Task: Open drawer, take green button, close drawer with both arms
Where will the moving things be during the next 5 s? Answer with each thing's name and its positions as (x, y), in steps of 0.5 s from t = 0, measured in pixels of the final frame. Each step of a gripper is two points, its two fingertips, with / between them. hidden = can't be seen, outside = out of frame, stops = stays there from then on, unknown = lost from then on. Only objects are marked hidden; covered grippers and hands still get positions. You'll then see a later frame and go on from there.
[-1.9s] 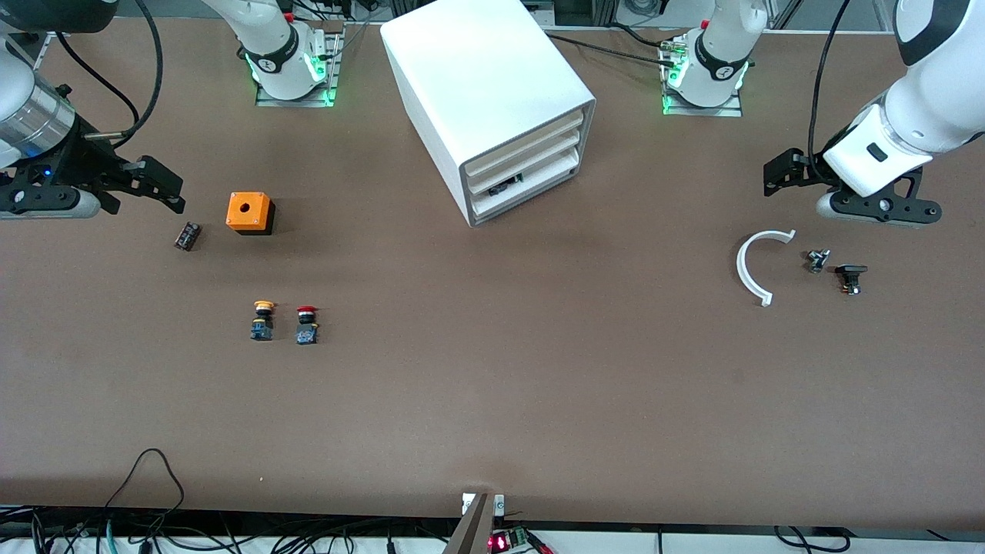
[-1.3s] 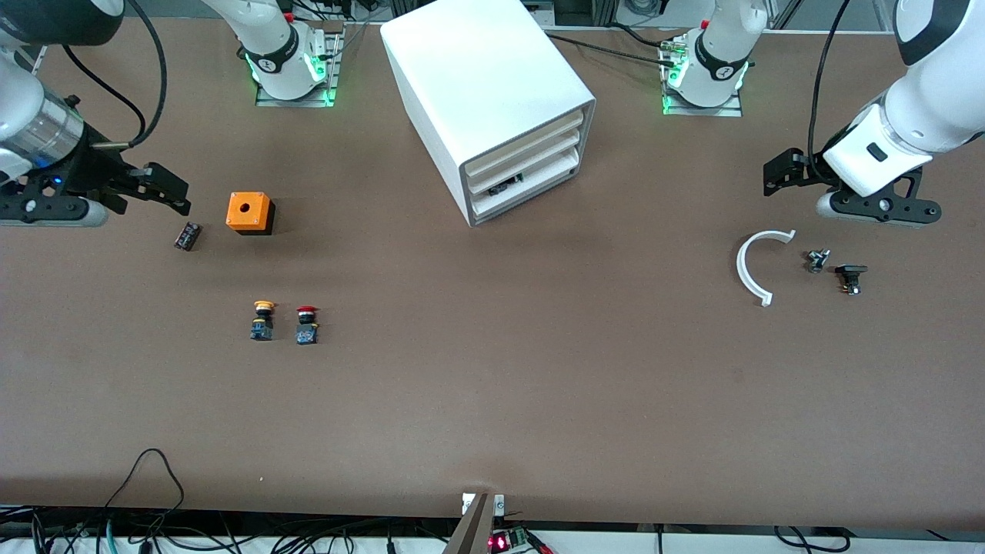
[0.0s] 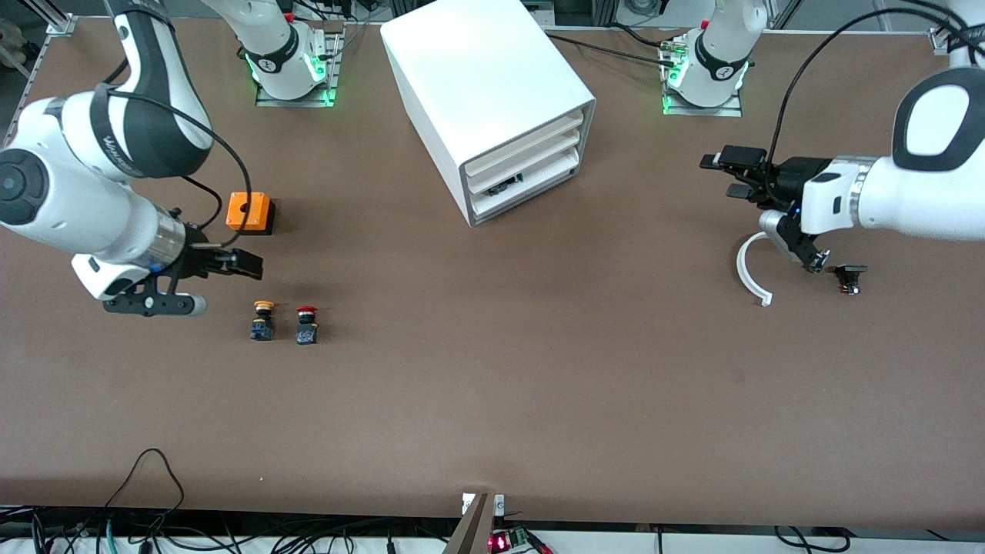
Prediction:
white bottom drawer: (505, 154) (505, 154) (505, 154) (505, 154) (505, 154) (506, 155) (518, 172) (541, 208) stops
green push button: (503, 185) (503, 185) (503, 185) (503, 185) (503, 185) (505, 186) (516, 201) (539, 241) (547, 245) stops
robot's left gripper: (702, 162)/(726, 189) (687, 160)/(701, 189) (649, 161)/(651, 192) (609, 172)/(611, 196) (556, 172)/(559, 184) (530, 160)/(531, 162) (545, 181)/(545, 182) (571, 225)/(574, 232) (587, 218)/(601, 238) (615, 214)/(633, 236) (649, 221)/(677, 240)
robot's right gripper: (208, 273)/(258, 275) (244, 293)/(289, 306) (296, 288)/(338, 311) (340, 280)/(378, 308) (376, 277)/(411, 308) (405, 277)/(437, 311) (431, 283)/(458, 320) (473, 269)/(497, 308) (511, 243)/(534, 281) (524, 237)/(545, 272) (532, 232)/(552, 266)

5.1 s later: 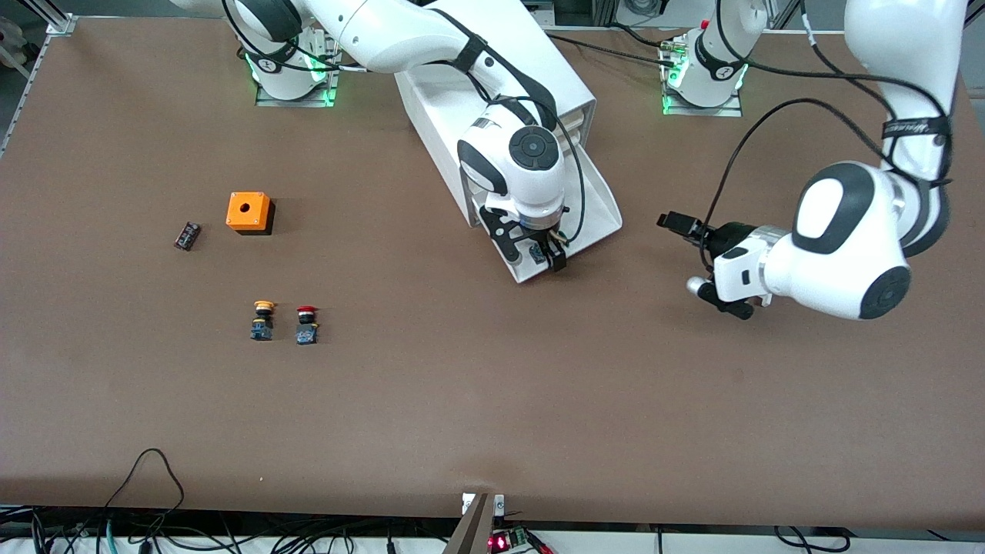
white bottom drawer: (546, 212) (546, 212) (546, 212) (546, 212) (546, 212) (546, 212) (546, 212) (546, 212) (534, 195) (519, 174) (505, 154)
green push button: (549, 246) (549, 246) (543, 255) (502, 281) (427, 299) (383, 309) (365, 314) (348, 319) stops
robot's left gripper: (661, 220)/(694, 238) (714, 222)/(759, 240) (717, 227)/(766, 246) (676, 267)/(725, 269) (614, 297)/(655, 290) (582, 281)/(619, 269) (572, 272)/(607, 258) (573, 271)/(608, 256) (570, 264)/(603, 248) (546, 239)/(580, 222) (521, 201)/(555, 187)
robot's right gripper: (532, 233)/(552, 265) (538, 245)/(547, 259) (534, 254)/(545, 268) (488, 284)/(503, 297) (410, 313)/(429, 320) (359, 318)/(378, 319) (335, 329)/(354, 326) (335, 331)/(353, 328) (323, 333)/(355, 329) (280, 339)/(323, 331) (214, 311)/(263, 305)

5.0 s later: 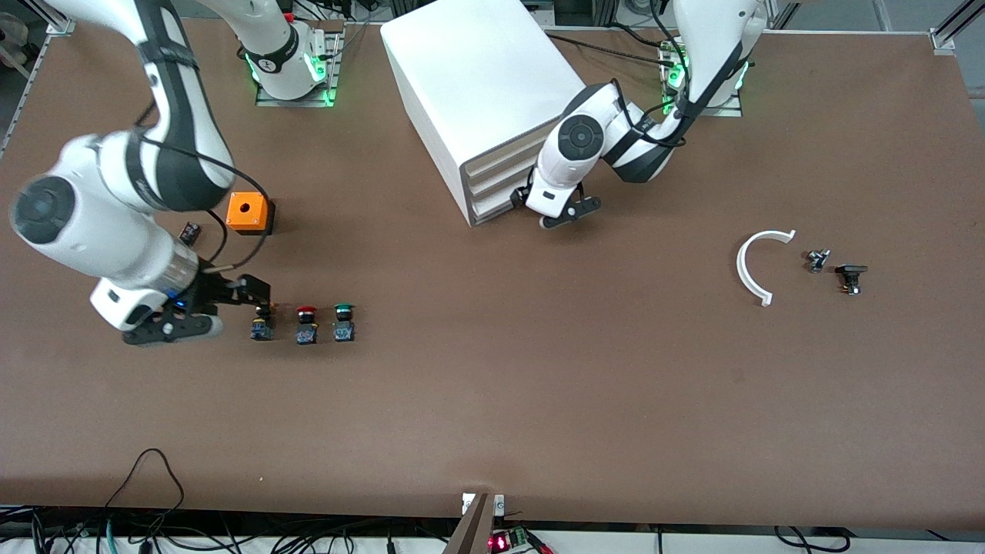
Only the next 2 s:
robot's left gripper: (522, 202)/(556, 188) (518, 197)/(554, 185) (581, 228)/(628, 228) (674, 211)/(731, 225) (783, 175)/(845, 187)
robot's right gripper: (217, 313)/(265, 306) (170, 273)/(223, 268) (117, 237)/(173, 234) (115, 203)/(173, 202) (107, 187)/(168, 186)

